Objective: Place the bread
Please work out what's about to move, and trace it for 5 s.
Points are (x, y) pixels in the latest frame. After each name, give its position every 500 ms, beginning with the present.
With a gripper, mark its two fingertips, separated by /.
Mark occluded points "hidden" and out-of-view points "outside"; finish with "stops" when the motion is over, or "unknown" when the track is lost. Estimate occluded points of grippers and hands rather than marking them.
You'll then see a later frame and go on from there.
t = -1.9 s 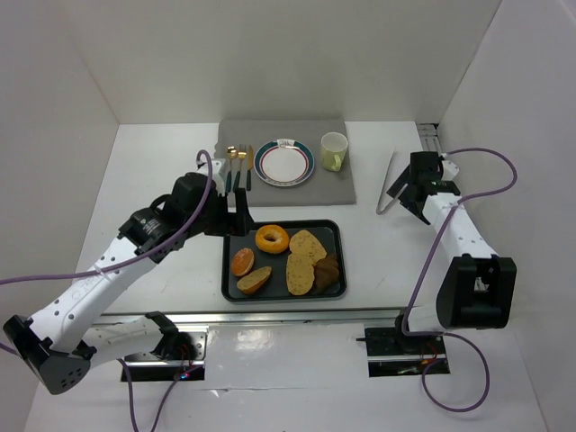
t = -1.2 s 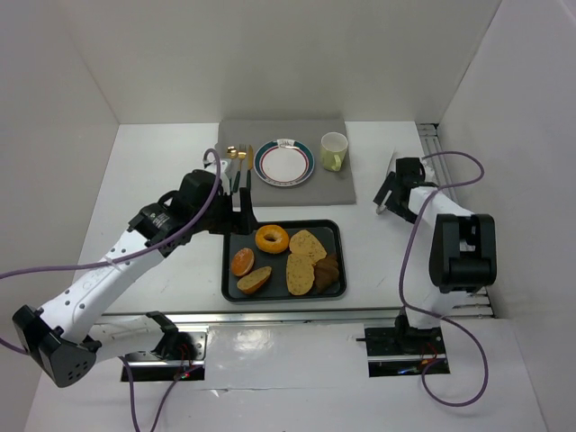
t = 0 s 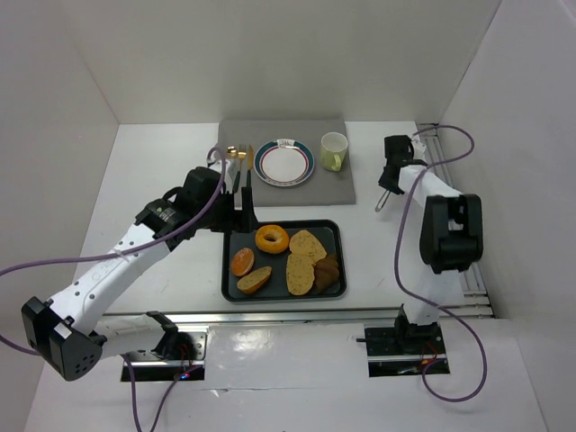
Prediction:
metal tongs: (390, 184) (365, 229) (344, 266) (347, 262) (354, 239) (366, 243) (372, 254) (359, 266) (352, 272) (351, 274) (348, 277)
robot's left gripper: (227, 221)/(257, 222) (223, 218)/(253, 219) (222, 218)/(252, 219) (225, 223)/(254, 225) (234, 231)/(262, 234) (231, 230)/(260, 233) (231, 231)/(260, 234) (235, 232)/(263, 236) stops
robot's right gripper: (389, 187)/(393, 189) (360, 229)/(367, 231) (341, 270)/(355, 273) (342, 269)/(355, 273) (348, 249)/(360, 252) (374, 233)/(386, 237) (371, 254)/(383, 257) (353, 275)/(366, 276) (349, 282)/(364, 282) (351, 279)/(366, 279) (348, 284)/(366, 284)

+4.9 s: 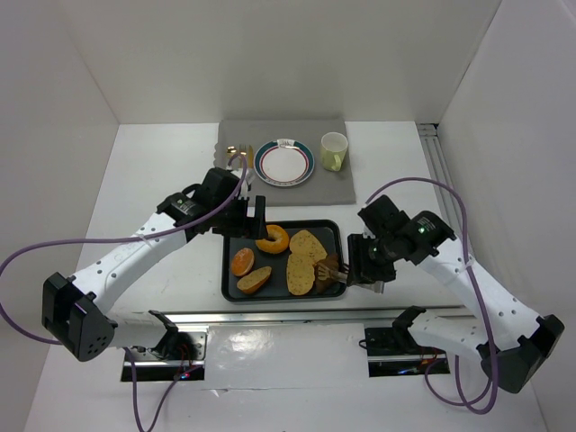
metal tongs: (349, 277) (346, 276) (343, 254) (301, 191) (297, 164) (291, 158) (282, 181) (269, 261) (268, 270) (265, 263) (277, 215)
dark brown croissant: (326, 273) (326, 273) (319, 242) (285, 175) (288, 151) stops
small orange bun: (242, 262) (242, 262) (242, 262) (242, 262) (242, 262) (242, 262) (242, 262) (242, 262) (242, 262) (244, 251) (259, 200)
robot's left gripper: (239, 231)/(267, 235) (238, 231)/(267, 235) (233, 227)/(262, 230) (212, 215)/(241, 212) (205, 215)/(235, 210) (206, 216)/(235, 211) (197, 213)/(227, 208) (184, 212)/(216, 206) (186, 214)/(217, 208) (189, 217)/(219, 211) (187, 206)/(217, 199)
robot's right gripper: (348, 283)/(366, 284) (345, 282)/(359, 282) (341, 258)/(355, 257) (300, 193)/(312, 192) (296, 168)/(307, 169) (289, 163)/(307, 164) (286, 188)/(302, 185) (272, 269)/(287, 261) (268, 278)/(284, 274) (262, 277)/(272, 274) (268, 231)/(278, 230)

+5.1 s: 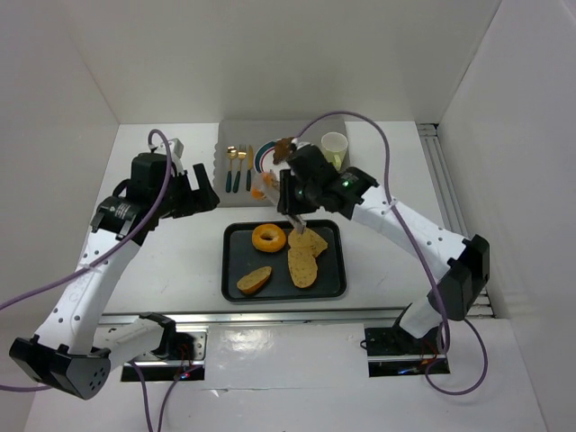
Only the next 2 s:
metal tongs: (280, 202) (301, 175) (297, 169) (330, 174) (382, 186)
small orange bun: (263, 185) (290, 160) (290, 166) stops
robot's right gripper: (280, 209)/(290, 208) (301, 183)/(311, 183) (293, 175)/(310, 175) (320, 162)/(340, 164) (374, 192)/(391, 198)

